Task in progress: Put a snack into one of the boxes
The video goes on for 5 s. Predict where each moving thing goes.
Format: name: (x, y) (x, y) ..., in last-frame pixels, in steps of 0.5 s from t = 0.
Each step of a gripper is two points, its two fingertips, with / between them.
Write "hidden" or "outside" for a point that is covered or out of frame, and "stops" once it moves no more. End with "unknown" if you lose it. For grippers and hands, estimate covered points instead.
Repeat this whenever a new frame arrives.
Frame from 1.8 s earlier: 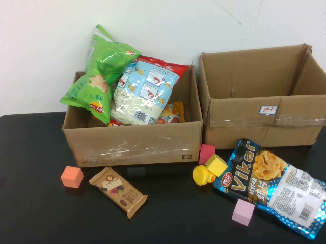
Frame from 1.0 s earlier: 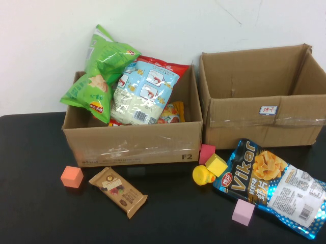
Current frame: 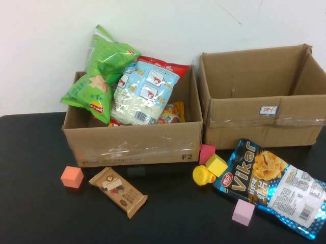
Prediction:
robot's left gripper: outside outside outside outside outside outside outside (30, 187)/(30, 187) (33, 203)/(34, 203) (34, 201)/(34, 201) (36, 200)/(36, 200)
robot's right gripper: outside outside outside outside outside outside outside outside (323, 155)/outside (274, 169)/(295, 163) (281, 174)/(282, 174)

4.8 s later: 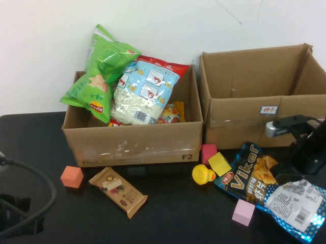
blue and black Vikar chip bag: (274, 192) (271, 174) (265, 156) (226, 119) (186, 83) (170, 68) stops
robot's left gripper: (35, 201)/(36, 201) (36, 200)/(36, 200) (38, 200)/(38, 200) (41, 199)/(41, 199) (43, 196)/(43, 196) (42, 192)/(42, 192) (78, 207)/(78, 207) (112, 195)/(112, 195) (129, 189)/(129, 189) (113, 211)/(118, 210) (111, 188)/(139, 176)
robot's right gripper: (279, 172)/(286, 170) (282, 156)/(283, 156) (283, 125)/(283, 125) (251, 10)/(252, 10) (203, 35)/(209, 37) (200, 19)/(222, 23) outside (295, 109)/(295, 109) outside outside outside

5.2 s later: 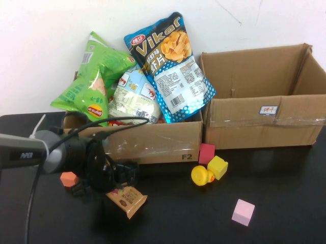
brown biscuit packet: (118, 192) (119, 199) (121, 210) (123, 212) (161, 162) (210, 99) (248, 49) hidden hidden hidden hidden
robot's left gripper: (109, 195)/(137, 183) (109, 207)/(134, 201) (109, 222)/(134, 217) (118, 221)/(141, 214) (118, 219)/(138, 214) (162, 203)/(184, 206) (260, 49)/(285, 50) (227, 65)/(232, 68) outside outside (49, 129)/(49, 129)

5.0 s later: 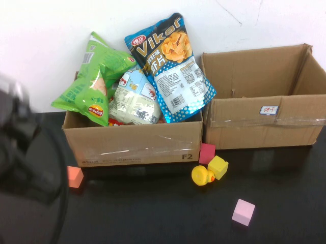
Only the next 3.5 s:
robot's left gripper: (49, 129)/(49, 129) (57, 178)/(57, 178) (41, 188)/(41, 188) outside outside outside stops

